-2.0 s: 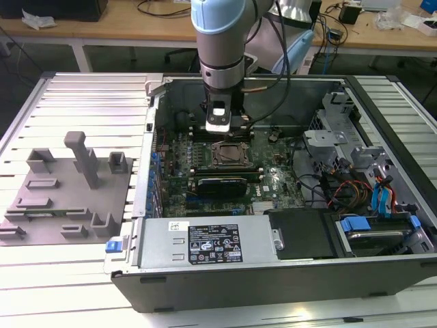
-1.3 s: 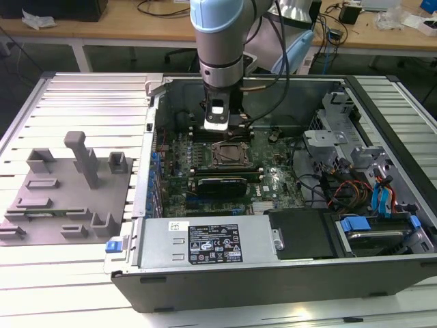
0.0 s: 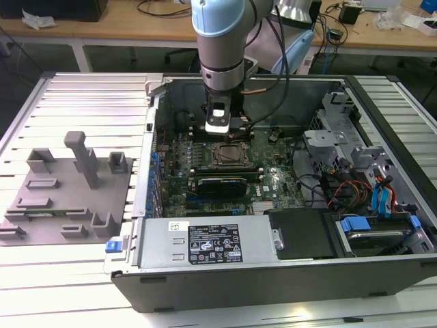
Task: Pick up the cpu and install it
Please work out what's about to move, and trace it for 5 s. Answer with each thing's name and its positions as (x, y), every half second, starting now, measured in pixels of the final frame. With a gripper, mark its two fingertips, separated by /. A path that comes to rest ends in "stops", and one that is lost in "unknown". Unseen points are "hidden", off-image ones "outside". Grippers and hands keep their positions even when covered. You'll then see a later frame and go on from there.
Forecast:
gripper: (229, 142)/(229, 142) (230, 143)/(229, 142) (230, 143)/(230, 143) (231, 144)/(231, 143) (233, 144)/(233, 144) (235, 144)/(235, 144) (237, 144)/(236, 144) (237, 143)/(237, 143) (237, 142)/(237, 142) (237, 138)/(237, 138) (238, 136)/(238, 136)

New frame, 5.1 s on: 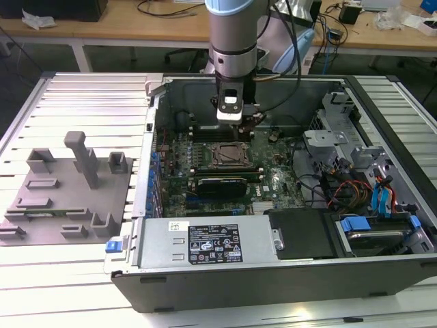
gripper: (238, 138)/(238, 138) (239, 143)/(239, 143) (238, 143)/(238, 143) (230, 144)/(230, 144) (230, 146)/(230, 145) stops

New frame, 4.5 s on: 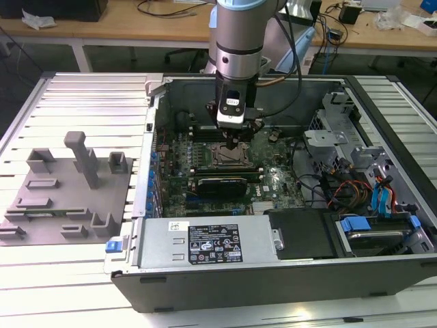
gripper: (231, 149)/(231, 149) (232, 148)/(231, 147) (232, 147)/(231, 147) (232, 147)/(231, 147) (232, 148)/(232, 148) (232, 150)/(232, 150) (232, 151)/(232, 151) (233, 153)/(232, 153) (233, 153)/(232, 153) (233, 155)/(233, 154) (233, 158)/(233, 157)

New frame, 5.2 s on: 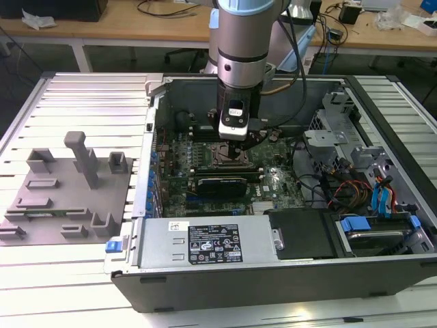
gripper: (233, 159)/(233, 159) (234, 160)/(233, 160) (233, 160)/(233, 160) (231, 161)/(231, 161) (228, 163)/(227, 162) (227, 165)/(227, 164) (222, 167)/(222, 167) (219, 169)/(219, 168) stops

